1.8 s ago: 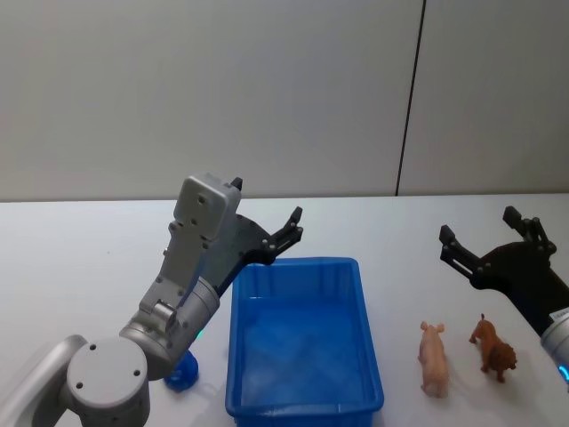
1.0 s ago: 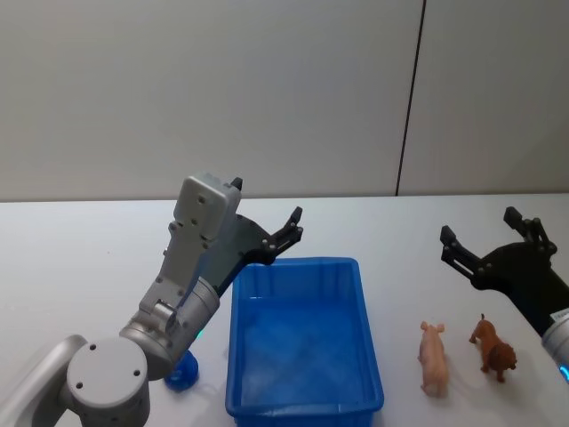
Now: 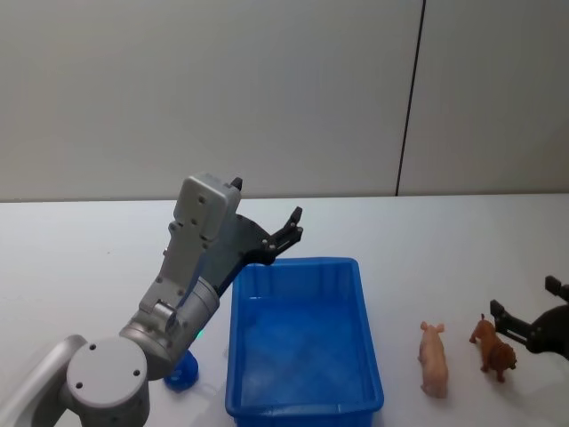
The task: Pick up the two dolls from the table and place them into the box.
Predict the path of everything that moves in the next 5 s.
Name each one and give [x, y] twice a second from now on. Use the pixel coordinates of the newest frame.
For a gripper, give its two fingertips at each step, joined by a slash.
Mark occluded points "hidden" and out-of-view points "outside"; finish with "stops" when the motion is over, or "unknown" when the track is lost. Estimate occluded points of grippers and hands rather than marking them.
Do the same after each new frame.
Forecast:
brown toy lion: [493, 349] [493, 349] [498, 346] [501, 343] [499, 337] [484, 303] [443, 267] [381, 269] [317, 321] [280, 373] [278, 374]
robot's right gripper: [493, 307]/[545, 284] [496, 337]/[543, 312] [486, 354]/[530, 328] [481, 361]/[518, 336] [489, 345]/[508, 332] [478, 304]/[494, 293] [439, 264]/[454, 252] [371, 270]/[384, 256] [318, 308]/[334, 285] [313, 317]/[343, 275] [363, 315]/[398, 275]

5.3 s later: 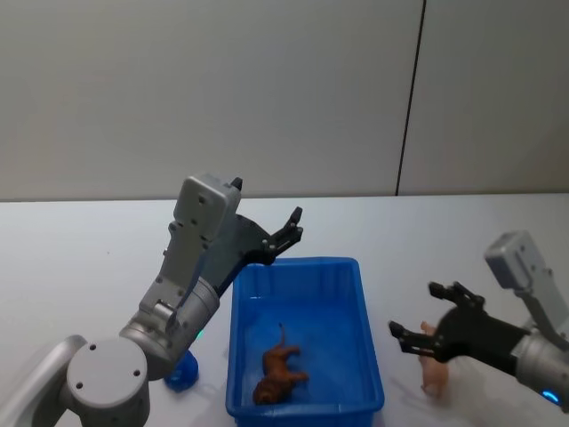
pink toy pig: [433, 359] [433, 359] [433, 359] [435, 352] [435, 342] [424, 315] [387, 282] [336, 284] [320, 346] stops
robot's right gripper: [395, 331]/[432, 293] [420, 361]/[457, 323] [421, 382]/[458, 344] [422, 380]/[454, 350] [434, 366]/[450, 352] [429, 339]/[445, 325] [390, 302]/[405, 286] [336, 300]/[351, 281] [314, 306]/[344, 266] [352, 293]/[389, 253] [391, 291]/[430, 254]

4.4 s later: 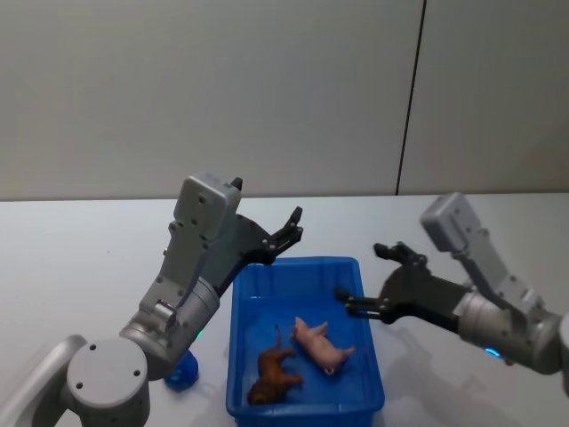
round blue toy: [180, 369] [180, 369] [180, 369] [180, 369] [180, 369] [180, 369] [180, 369] [180, 369] [178, 368] [178, 353] [196, 296]
robot's left gripper: [239, 180]/[295, 208] [238, 180]/[295, 209] [202, 191]/[259, 220] [160, 238]/[217, 267] [151, 287]/[204, 316] [152, 316]/[202, 344] [155, 340]/[203, 368] [157, 348]/[202, 374] [165, 351]/[192, 368] [168, 345]/[190, 359] [185, 289]/[204, 301]
robot's right gripper: [339, 295]/[374, 253] [387, 291]/[425, 254] [402, 291]/[442, 255] [407, 291]/[447, 255] stops

